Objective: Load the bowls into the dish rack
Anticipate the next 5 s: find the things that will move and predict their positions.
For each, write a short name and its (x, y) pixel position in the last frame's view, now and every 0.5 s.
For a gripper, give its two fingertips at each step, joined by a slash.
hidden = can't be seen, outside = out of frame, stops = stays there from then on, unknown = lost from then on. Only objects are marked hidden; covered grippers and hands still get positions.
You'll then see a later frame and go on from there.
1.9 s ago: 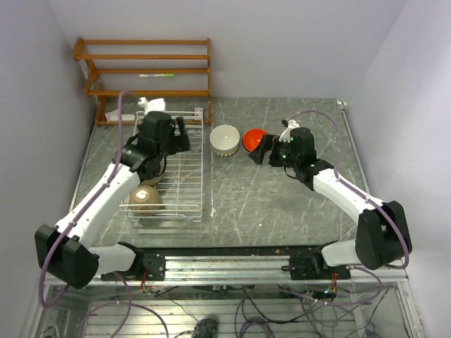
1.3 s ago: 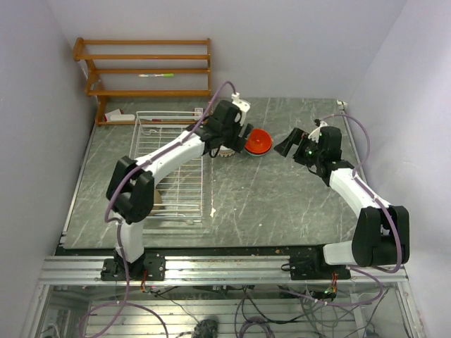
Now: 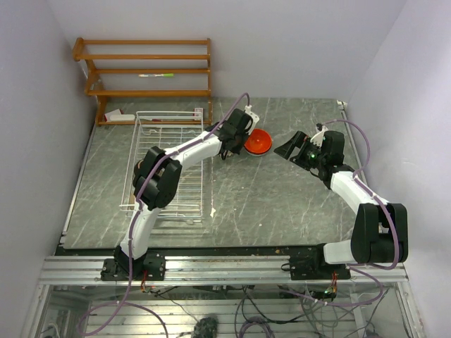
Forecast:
plain white bowl: hidden hidden (221, 118) (205, 117) (197, 104) (190, 102) (186, 114) (182, 125) (182, 136) (185, 141) (186, 143)
robot's left gripper: (237, 147)/(237, 147) (235, 142)/(235, 142) (230, 121)/(230, 121) (208, 114)/(209, 114) (189, 101)/(189, 101) (176, 104)/(175, 104) (177, 112)/(177, 112) (175, 121)/(174, 121) (176, 130)/(176, 129) (180, 132)/(180, 132) (180, 134)/(180, 134)
robot's right gripper: (275, 150)/(290, 158) (275, 149)/(290, 157) (273, 149)/(287, 157) (261, 147)/(270, 148) (253, 139)/(247, 136) (229, 125)/(216, 125) (221, 118)/(216, 112) (216, 131)/(220, 126) (219, 134)/(225, 129) (215, 137)/(223, 134) (205, 132)/(216, 128)

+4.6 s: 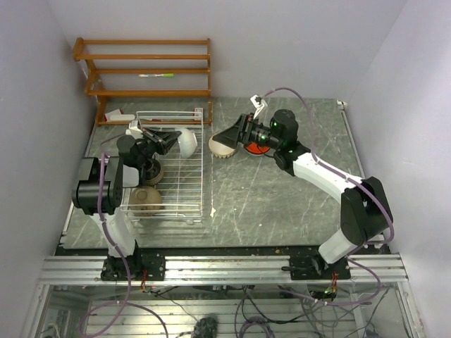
plain white bowl: (186, 143) (186, 144) (186, 144) (186, 144) (186, 144) hidden hidden hidden hidden (179, 133) (177, 137)
robot's left gripper: (180, 134)/(180, 133) (180, 134)/(180, 134) (180, 135)/(180, 134) (180, 135)/(180, 135) (180, 135)/(180, 135) (179, 135)/(179, 135) (177, 137)/(176, 132) (151, 125)/(155, 110) (125, 130)/(135, 116) (120, 132)/(133, 119) (120, 133)/(133, 120)
robot's right gripper: (213, 137)/(223, 134) (197, 137)/(209, 133) (179, 145)/(196, 137) (180, 151)/(199, 142) (178, 153)/(197, 142) (180, 153)/(194, 144) (179, 152)/(194, 143) (182, 149)/(196, 137) (177, 146)/(188, 133) (176, 146)/(186, 132) (171, 153)/(180, 134)

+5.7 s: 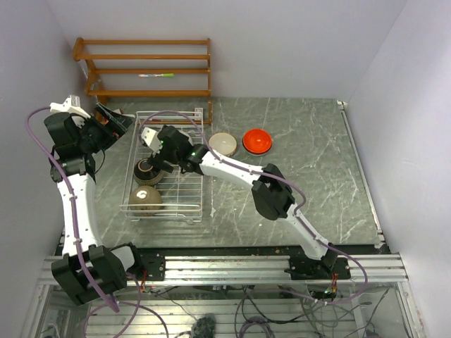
plain white bowl: (177, 143) (177, 145) (177, 145) (177, 146) (173, 145) (161, 145) (154, 144) stops
robot's left gripper: (119, 132)/(133, 119) (119, 129)/(135, 116) (158, 133)/(179, 127) (178, 136)/(196, 135) (177, 139)/(195, 138) (151, 136)/(169, 131) (144, 137)/(163, 131) (162, 121)/(187, 119) (221, 135)/(236, 147) (227, 150)/(239, 165) (223, 151)/(234, 163)
robot's right gripper: (163, 162)/(174, 141) (186, 137)/(204, 121) (236, 129)/(255, 126) (257, 131)/(274, 132) (259, 130)/(275, 131) (259, 130)/(275, 131) (260, 130)/(275, 131) (264, 128)/(280, 131) (278, 129)/(292, 136) stops

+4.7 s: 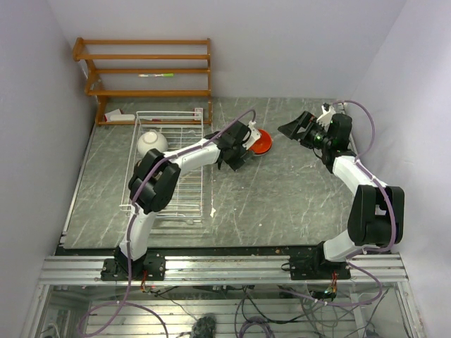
white bowl with blue stripes: hidden hidden hidden hidden (202, 114) (194, 113) (191, 115) stops
robot's left gripper: (225, 151)/(237, 164) (226, 155)/(229, 158) (232, 157)/(232, 157) (220, 120)/(220, 120) (201, 112)/(201, 112) (188, 112)/(188, 112) (185, 115)/(184, 115) stops
robot's right gripper: (279, 128)/(293, 135) (279, 128)/(292, 134) (280, 128)/(293, 136) (279, 126)/(290, 131) (261, 132)/(264, 125) (243, 119)/(229, 125) (218, 114)/(202, 122) (212, 113)/(193, 120) (213, 117)/(192, 120) (210, 119)/(192, 122) (201, 122)/(189, 125)

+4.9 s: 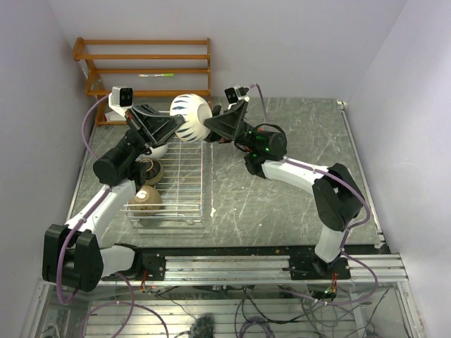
white bowl with blue stripes: (191, 118) (190, 119) (189, 125) (188, 132) (184, 139) (186, 148) (179, 161) (177, 167) (176, 170) stops
robot's left gripper: (185, 117)/(184, 118) (184, 118)/(183, 118) (195, 112)/(176, 116) (187, 118)/(178, 119) (173, 124)/(178, 117) (146, 115)/(161, 109) (145, 121)/(161, 116) (144, 123)/(160, 118) (143, 125)/(161, 120) stops
robot's right gripper: (202, 122)/(188, 125) (202, 121)/(189, 125) (202, 121)/(190, 124) (197, 125)/(194, 126) (185, 128)/(183, 130) (185, 138)/(184, 140) (177, 150)/(176, 152) (174, 158)/(173, 160) (171, 161)/(171, 163) (168, 163)/(170, 168) (167, 161)/(176, 168)

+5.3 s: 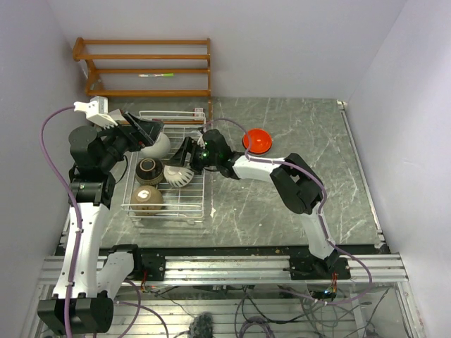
plain white bowl: (155, 145) (158, 145) (159, 144) (159, 144) (160, 144) (162, 144) (168, 144) (173, 144) stops
white bowl with blue stripes: (179, 173) (182, 173) (184, 169) (185, 164) (185, 163) (185, 163) (191, 162) (195, 161) stops
white wire dish rack: (168, 167) (171, 167) (172, 167) (172, 167) (172, 167) (174, 167) (178, 168) stops
dark patterned bowl: (150, 171) (152, 171) (154, 171) (154, 171) (154, 171) (155, 171) (161, 170) (166, 170) stops
tan bowl: (147, 201) (149, 200) (150, 200) (150, 200) (150, 200) (151, 200) (155, 199) stops
robot's right gripper: (168, 163)/(180, 169) (168, 165)/(187, 168) (168, 167)/(189, 164) (170, 163)/(189, 154) (175, 165)/(187, 156) (176, 160)/(187, 150) (182, 156)/(197, 145) (188, 150)/(203, 139) (191, 148)/(208, 136) (191, 154)/(204, 145) (194, 163)/(204, 155)

